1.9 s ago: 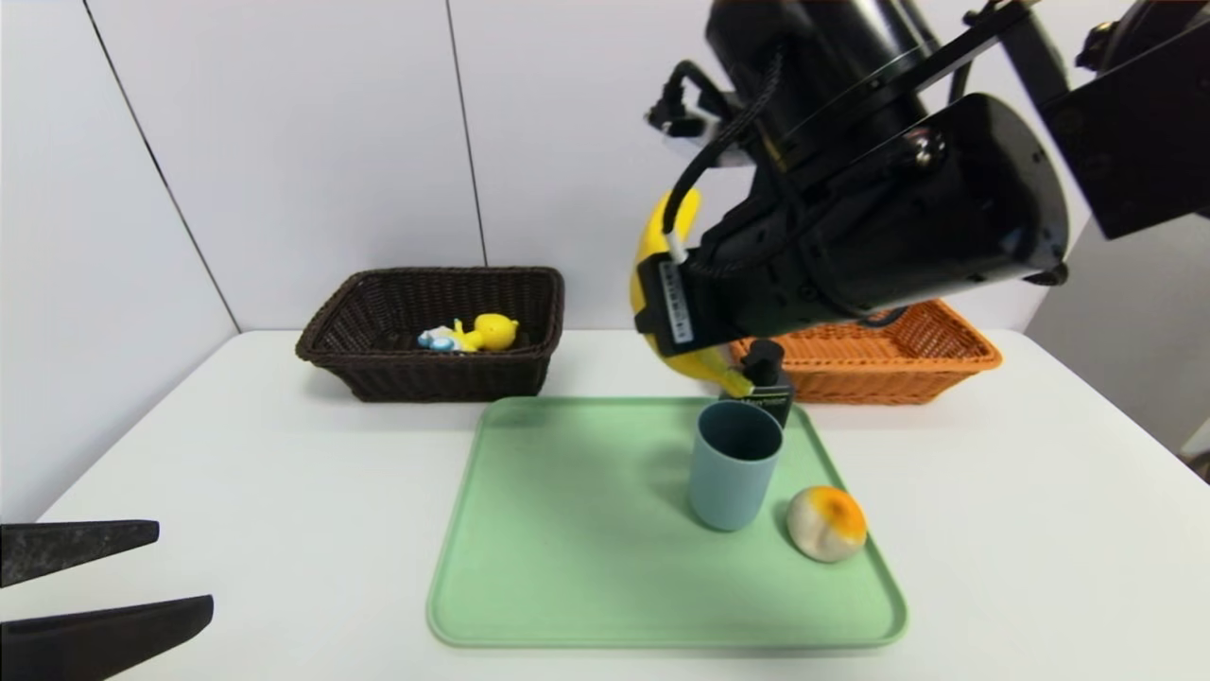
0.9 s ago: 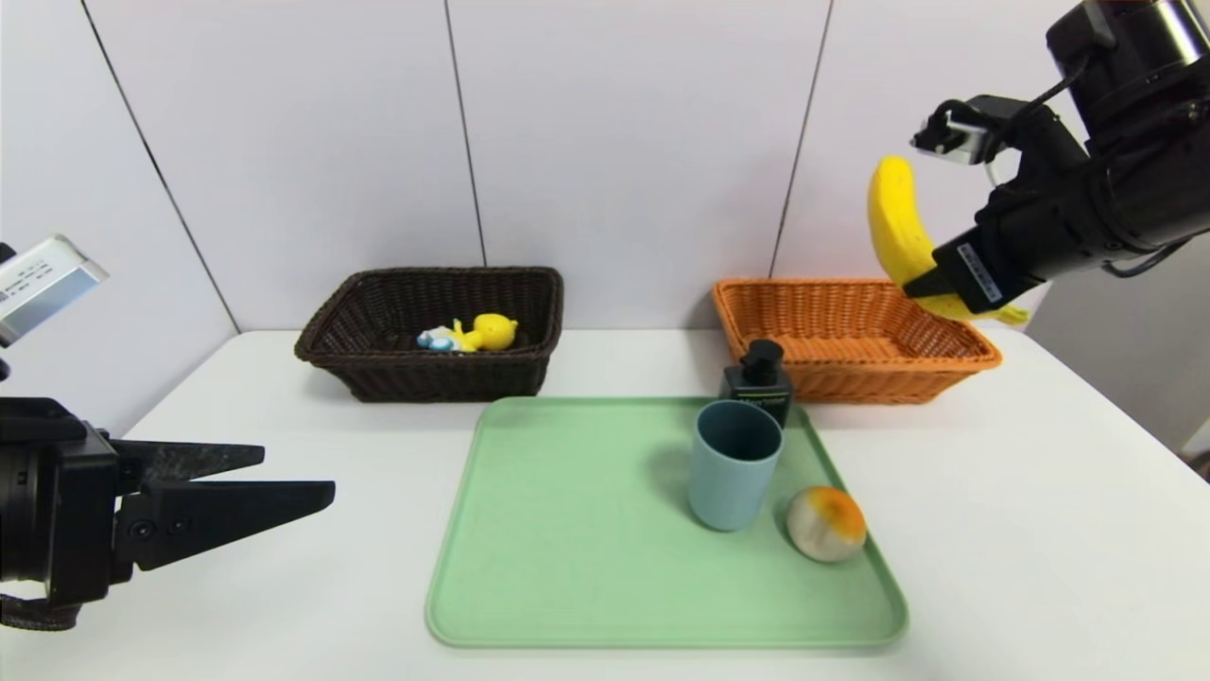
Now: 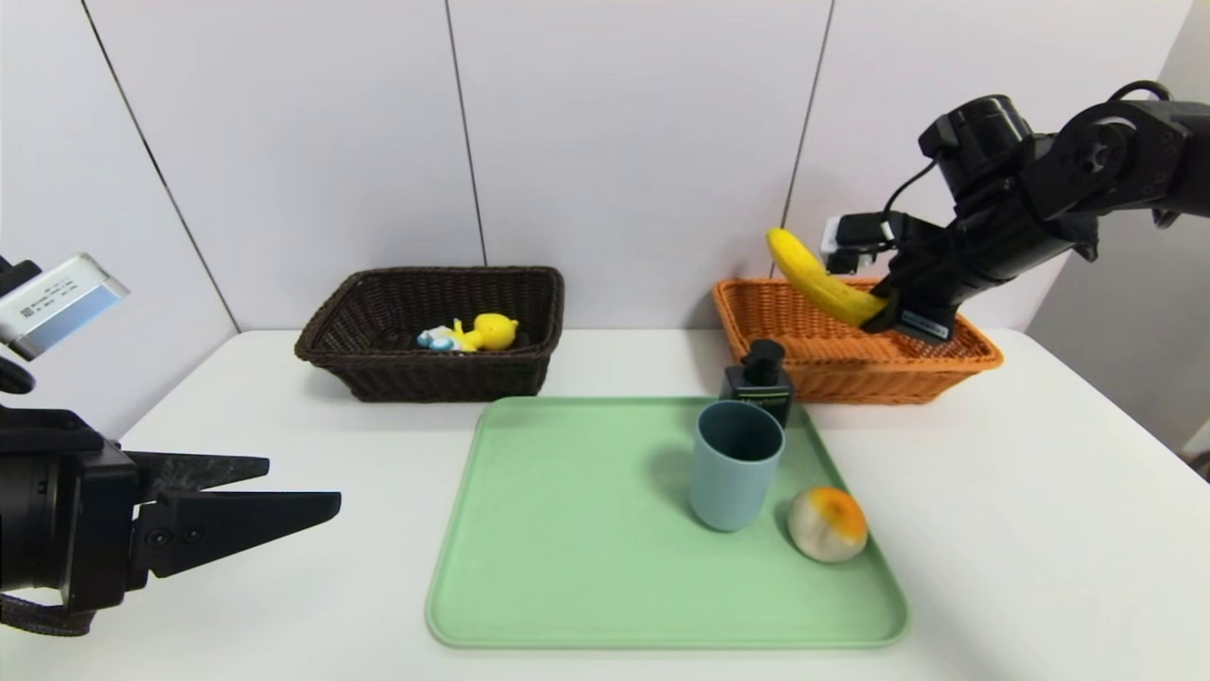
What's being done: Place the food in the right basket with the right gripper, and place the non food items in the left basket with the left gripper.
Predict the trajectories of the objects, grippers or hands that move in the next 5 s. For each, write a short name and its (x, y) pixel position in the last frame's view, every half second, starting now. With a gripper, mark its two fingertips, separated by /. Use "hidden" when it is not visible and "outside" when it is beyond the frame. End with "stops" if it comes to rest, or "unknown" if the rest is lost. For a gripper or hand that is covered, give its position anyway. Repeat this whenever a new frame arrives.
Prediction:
yellow banana: (826, 286) (819, 293) (815, 305) (824, 340) stops
robot's left gripper: (263, 467)/(330, 495) (266, 479)/(334, 507) (267, 482)/(334, 510) (268, 486)/(336, 513) (266, 483)/(334, 511) (269, 464)/(335, 491) (271, 463)/(337, 491) (385, 427)/(436, 478) (539, 434)/(592, 523) (610, 464)/(649, 566) (648, 455)/(688, 544)
robot's right gripper: (876, 325)/(879, 304) (872, 329)/(873, 307) (866, 334)/(866, 313) (865, 351)/(865, 300) (875, 337)/(884, 270) (913, 316)/(960, 252) (939, 330)/(1022, 292) (966, 395)/(1061, 363) (991, 417)/(1089, 383) (994, 423)/(1091, 388) (1004, 427)/(1102, 391)

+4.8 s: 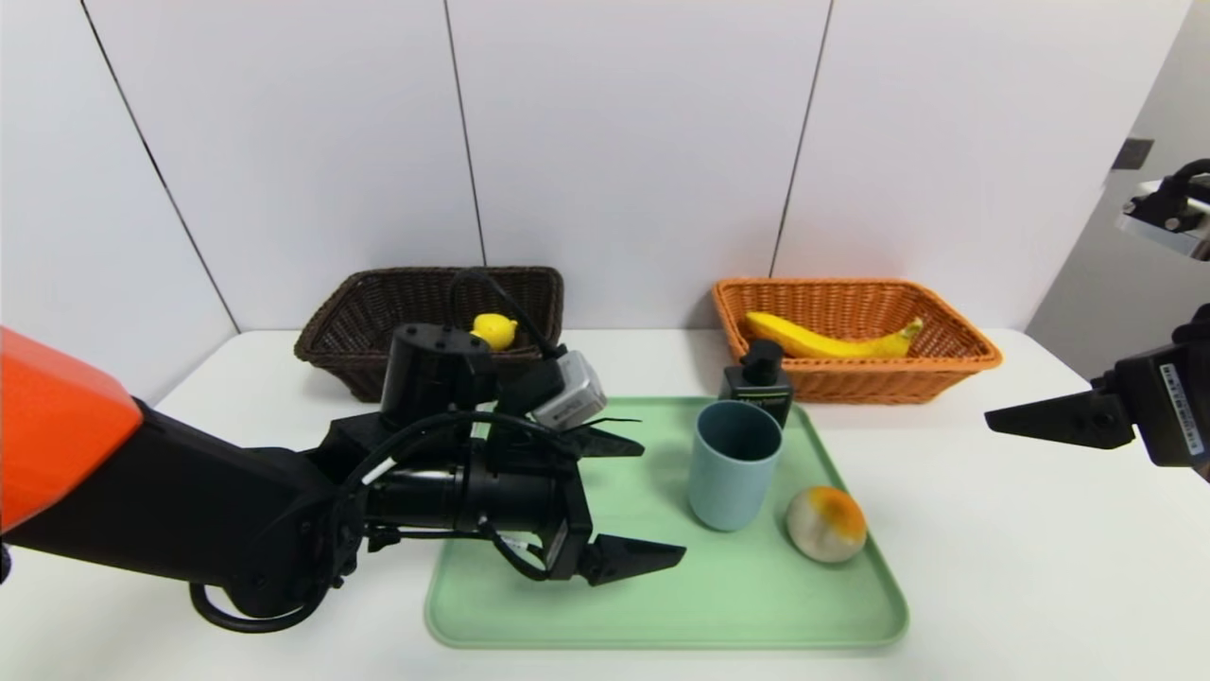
blue cup: (734, 465) (734, 465) (734, 465) (734, 465) (734, 465) (734, 465) (735, 465) (739, 472) (713, 422) (594, 316) (494, 268)
robot's left gripper: (639, 455)/(680, 549) (663, 447)/(704, 530) (687, 440)/(730, 521) (701, 430)/(745, 510) (718, 430)/(764, 511) (730, 426)/(776, 506) (736, 428)/(781, 506) (743, 440)/(773, 491) (724, 400)/(757, 451) (589, 275)/(624, 305) (487, 236)/(520, 255)
robot's right gripper: (999, 424)/(1097, 388) (1011, 428)/(1109, 391) (1022, 440)/(1121, 401) (1025, 446)/(1124, 406) (1024, 451)/(1123, 411) (1024, 454)/(1123, 414) (1024, 456)/(1123, 416) (1024, 457)/(1123, 417) (1030, 458)/(1129, 418) stops

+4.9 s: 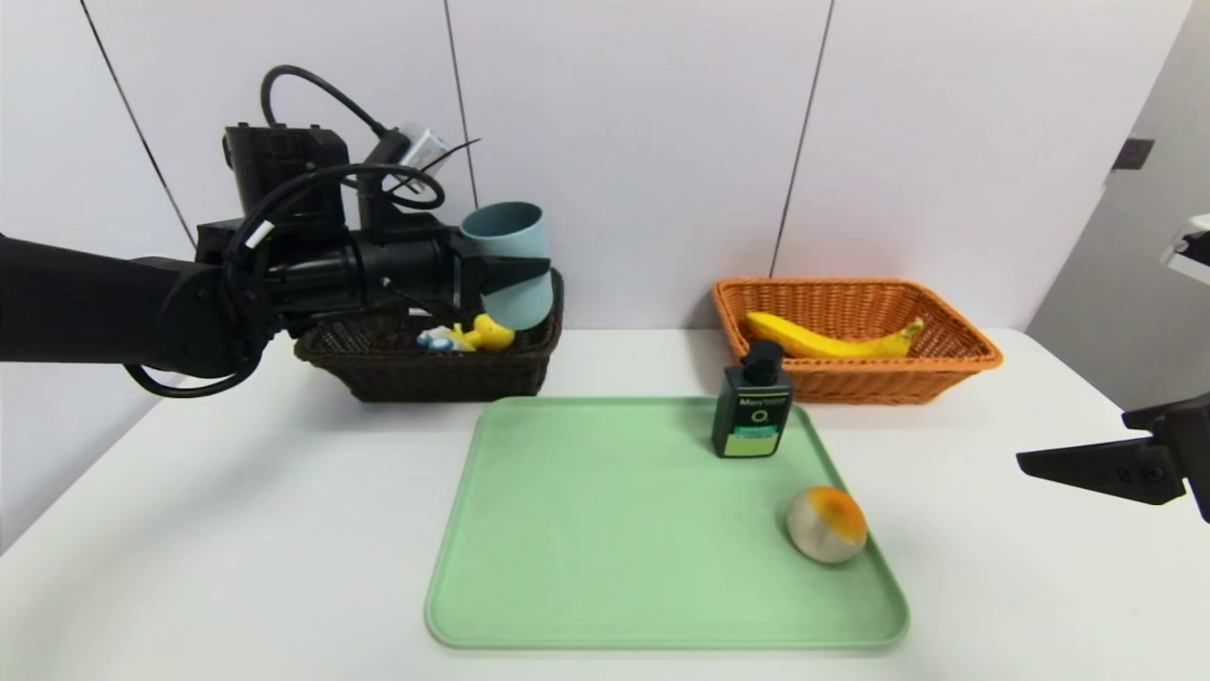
blue cup: (509, 265) (453, 276) (403, 288) (387, 295) (374, 317) stops
robot's left gripper: (510, 240)/(544, 262) (434, 252)/(467, 265) (402, 269)/(434, 280) (386, 278)/(417, 287) (375, 282)/(416, 293) (365, 248)/(412, 261) (400, 212)/(450, 210) (449, 253)/(501, 256) (572, 340)/(626, 375) (656, 372)/(710, 421) (691, 377)/(740, 426)
robot's right gripper: (1030, 465)/(1128, 423) (1038, 474)/(1136, 430) (1036, 477)/(1133, 432) (1035, 479)/(1132, 434) (1035, 481)/(1132, 436) (1035, 480)/(1133, 436) (1036, 478)/(1134, 434) (1039, 482)/(1137, 438) (1039, 480)/(1139, 439) (1042, 490)/(1143, 450) (1046, 501)/(1148, 462)

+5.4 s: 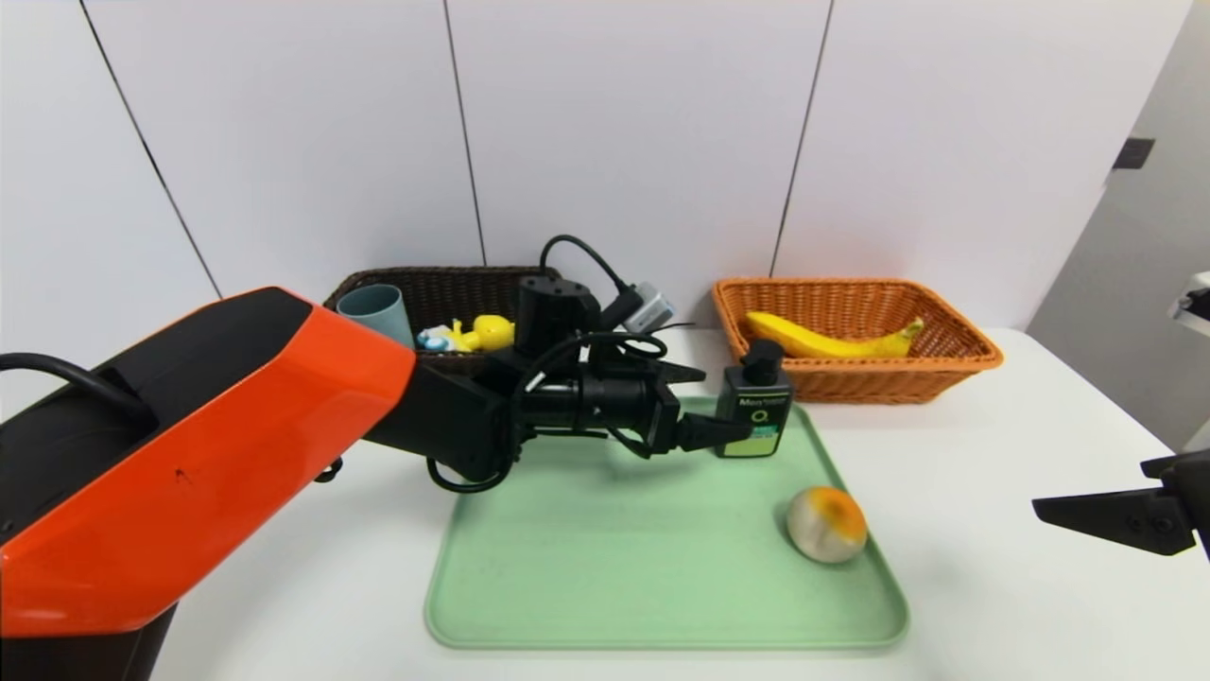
black bottle with green label: (752, 403) (752, 403) (752, 403) (752, 403) (753, 406) (730, 367) (648, 274) (528, 219) (459, 244) (457, 272) (471, 295)
robot's left gripper: (703, 377)/(749, 425) (719, 375)/(762, 423) (738, 386)/(782, 436) (753, 389)/(799, 440) (764, 403)/(782, 424) (745, 368)/(760, 384) (665, 264)/(682, 274) (528, 209)/(546, 213) (452, 240)/(469, 244) (459, 267)/(476, 271) (477, 283)/(493, 287)
robot's right gripper: (1047, 511)/(1149, 471) (1056, 517)/(1160, 479) (1058, 520)/(1163, 482) (1058, 523)/(1163, 485) (1058, 527)/(1163, 489) (1061, 533)/(1166, 495) (1068, 550)/(1173, 510) (1069, 549)/(1172, 508) (1065, 549)/(1168, 506) (1066, 541)/(1169, 498) (1068, 538)/(1171, 496)

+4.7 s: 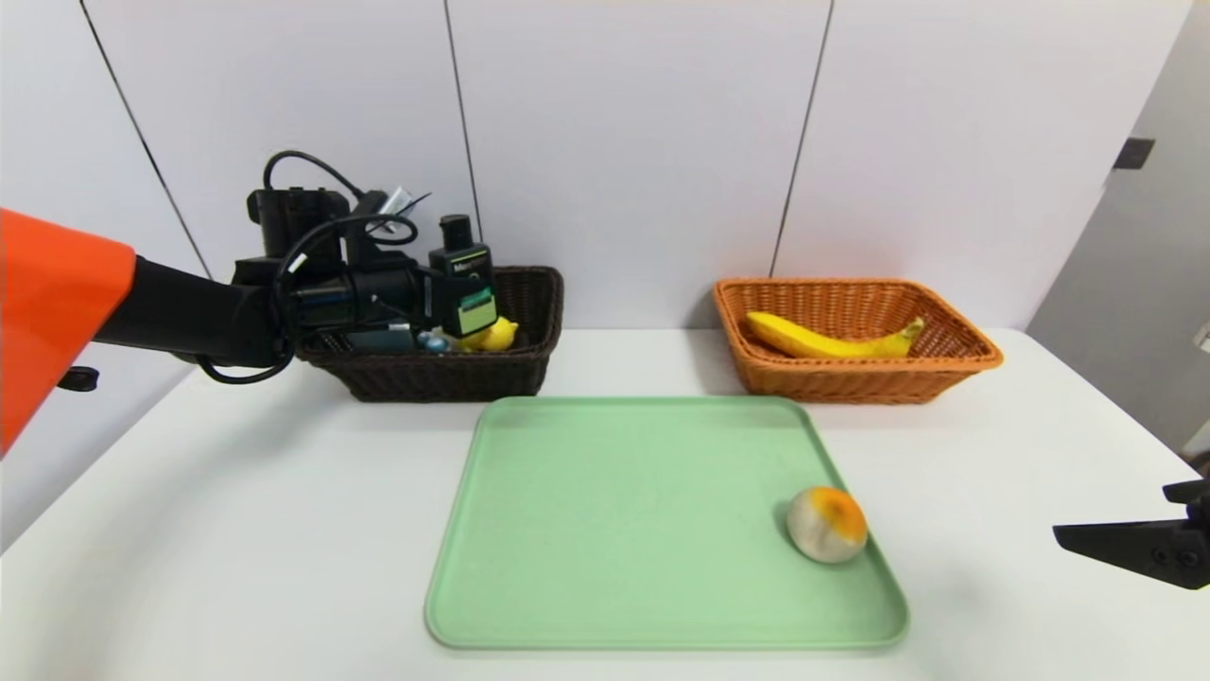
black bottle with green label: (463, 282) (479, 307) (488, 322) stops
round bun with orange top: (826, 524) (826, 524) (826, 524) (826, 524) (826, 524) (826, 524) (826, 524) (826, 524) (825, 526) (820, 506) (810, 383)
robot's left gripper: (465, 276)/(481, 280) (480, 284)/(505, 291) (466, 265)/(505, 274) (436, 239)/(484, 240) (429, 316)/(483, 324) (426, 411)/(478, 459) (448, 427)/(488, 500) (446, 425)/(486, 500) (444, 428)/(485, 503) stops
robot's right gripper: (1067, 538)/(1170, 495) (1068, 537)/(1172, 495) (1070, 538)/(1173, 495) (1061, 511)/(1163, 470) (975, 482)/(1065, 435) (859, 478)/(935, 426) (803, 486)/(871, 436) (799, 535)/(860, 477) (818, 530)/(846, 504) (831, 512)/(832, 511) (821, 392)/(823, 391)

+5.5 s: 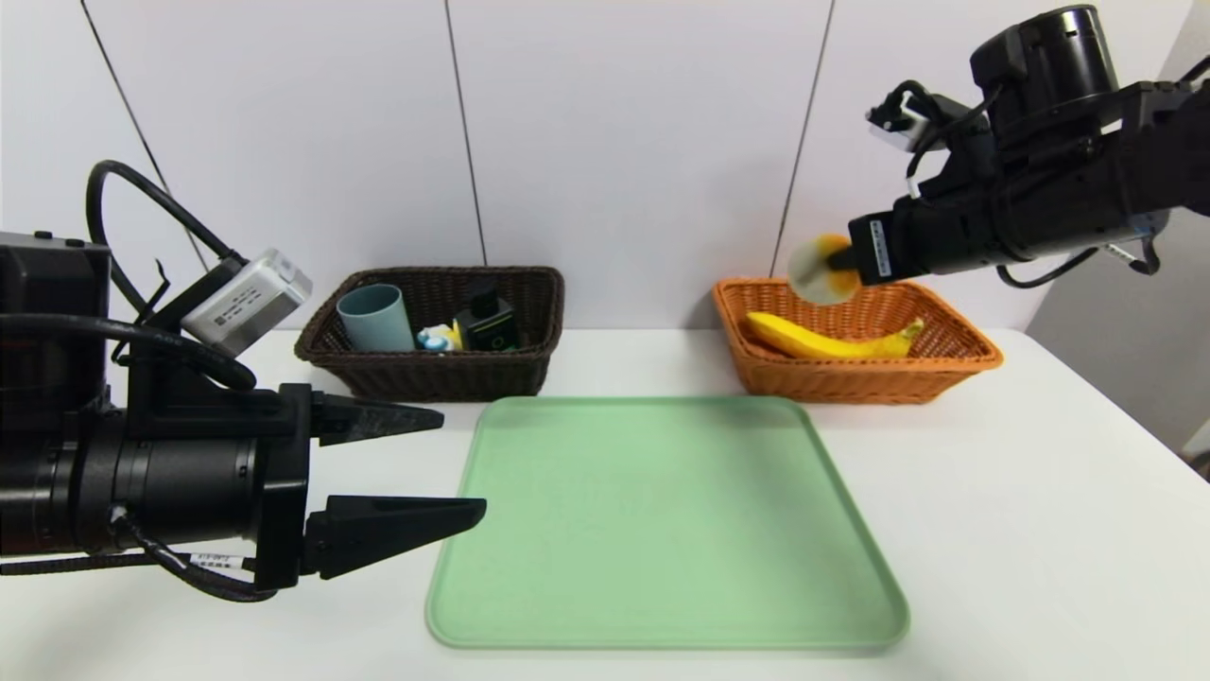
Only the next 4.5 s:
round bun with orange top: (824, 270) (836, 288) (845, 318) (856, 328) stops
robot's left gripper: (435, 424)/(475, 503) (439, 424)/(479, 501) (439, 433)/(479, 510) (435, 431)/(476, 508) (415, 416)/(459, 493) (359, 390)/(417, 463) (235, 393)/(323, 450) (59, 447)/(178, 503) outside/(85, 610) outside/(56, 672)
robot's right gripper: (840, 266)/(842, 266) (848, 278)/(850, 278) (847, 307)/(859, 307) (830, 308)/(881, 307) (843, 307)/(912, 307) (893, 327)/(983, 323) (1085, 450)/(1205, 431) outside outside outside

